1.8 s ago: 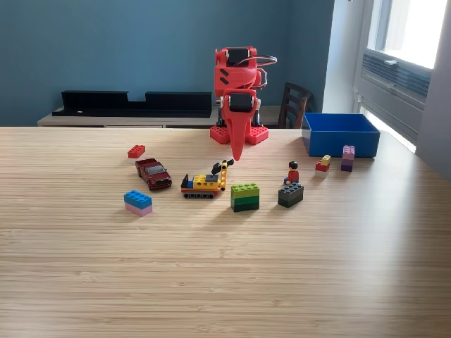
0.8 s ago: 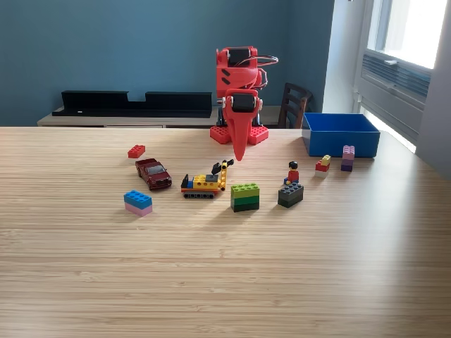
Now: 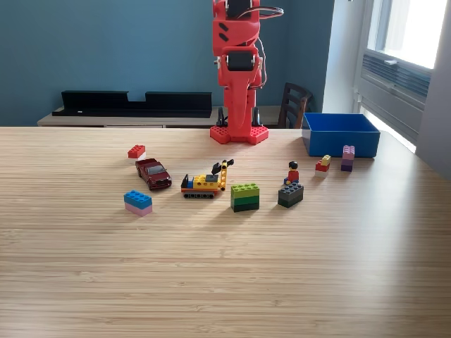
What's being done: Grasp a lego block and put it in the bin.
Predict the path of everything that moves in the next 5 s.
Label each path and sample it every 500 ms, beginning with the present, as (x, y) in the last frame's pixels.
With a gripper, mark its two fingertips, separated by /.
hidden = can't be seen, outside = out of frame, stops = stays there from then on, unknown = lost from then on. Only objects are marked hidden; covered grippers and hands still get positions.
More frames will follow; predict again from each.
green lego stack: (245, 197) (245, 197) (245, 197) (244, 195) (243, 194) (252, 167) (268, 120) (317, 106) (336, 107) (345, 118) (342, 134)
gripper: (240, 129)/(240, 126) (241, 138)/(238, 139) (240, 177)/(239, 187) (240, 197)/(239, 210) (246, 201)/(246, 205) (240, 199)/(240, 203) (269, 133)/(271, 133) (319, 118)/(324, 117) (356, 110)/(362, 109) (338, 118)/(344, 118) (338, 119)/(362, 118)

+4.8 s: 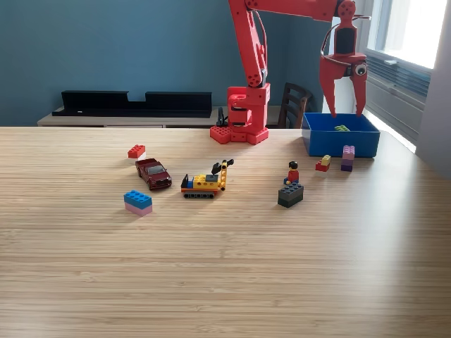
gripper: (338, 119)/(355, 118) (341, 120)/(343, 120) (285, 136)/(285, 136) (255, 151)/(255, 151) (255, 151)/(255, 151) (255, 153)/(255, 153) (228, 154)/(228, 154) (176, 148)/(175, 148) (148, 142)/(148, 142) (144, 134)/(124, 132) (145, 140)/(124, 140)

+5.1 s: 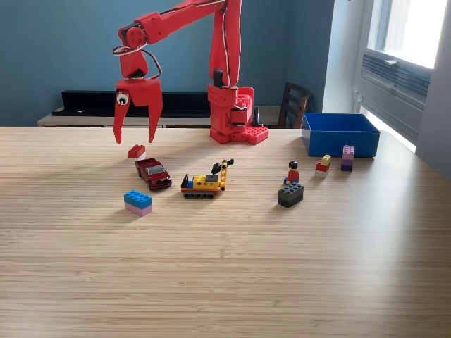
red and white lego stack: (137, 154) (137, 154) (140, 154) (152, 150) (202, 135) (248, 121) (291, 110) (335, 99) (339, 113) (335, 130) (335, 130)
gripper: (145, 145)/(123, 145) (143, 157)/(118, 158) (143, 162)/(125, 162) (145, 162)/(140, 162) (177, 130)/(172, 132) (285, 126)/(286, 129) (347, 103)/(353, 105) (341, 101)/(347, 103) (337, 104)/(363, 110) (338, 109)/(339, 109) (268, 118)/(268, 118)

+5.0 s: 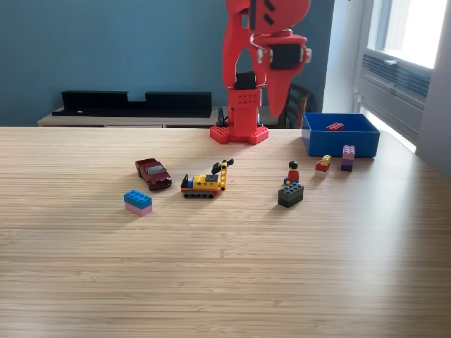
yellow, red and white lego stack: (322, 166) (322, 166) (322, 166) (322, 166) (322, 166) (322, 166) (322, 166) (322, 166) (321, 166) (317, 166) (340, 130)
gripper: (274, 118)/(274, 118) (251, 118)/(251, 118) (239, 119)/(239, 119) (266, 121)/(266, 121) (301, 134)/(301, 134) (318, 143)/(339, 150) (309, 155)/(333, 165) (317, 166)/(341, 173) (316, 173)/(335, 178) (316, 174)/(322, 176) (340, 136)/(346, 137)

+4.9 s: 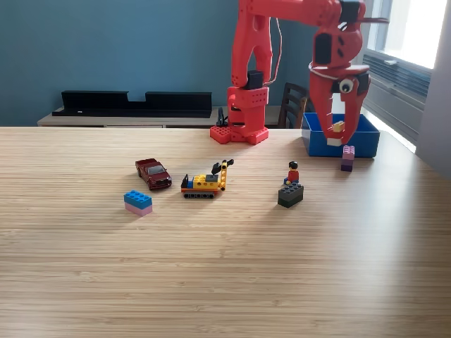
yellow, red and white lego stack: (336, 134) (364, 107) (359, 105) hidden hidden hidden hidden hidden hidden hidden hidden
gripper: (334, 143)/(340, 144) (360, 116)/(366, 117) (353, 114)/(360, 114) (353, 115)/(359, 115) (319, 137)/(319, 137) (299, 148)/(299, 148) (293, 151)/(293, 151) (322, 143)/(323, 144) (343, 138)/(370, 141) (335, 151)/(364, 154) (336, 162)/(363, 165)

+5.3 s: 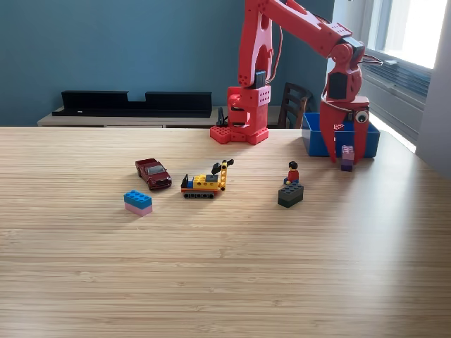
purple lego stack: (347, 158) (350, 140) (373, 103) (370, 111) (359, 132) stops
gripper: (340, 166)/(352, 166) (347, 154)/(354, 154) (374, 106)/(381, 106) (363, 105)/(369, 104) (357, 110)/(369, 110) (346, 124)/(346, 124) (300, 140)/(300, 140) (302, 142)/(302, 142) (267, 147)/(267, 147) (276, 157)/(289, 165) (290, 167)/(310, 173)

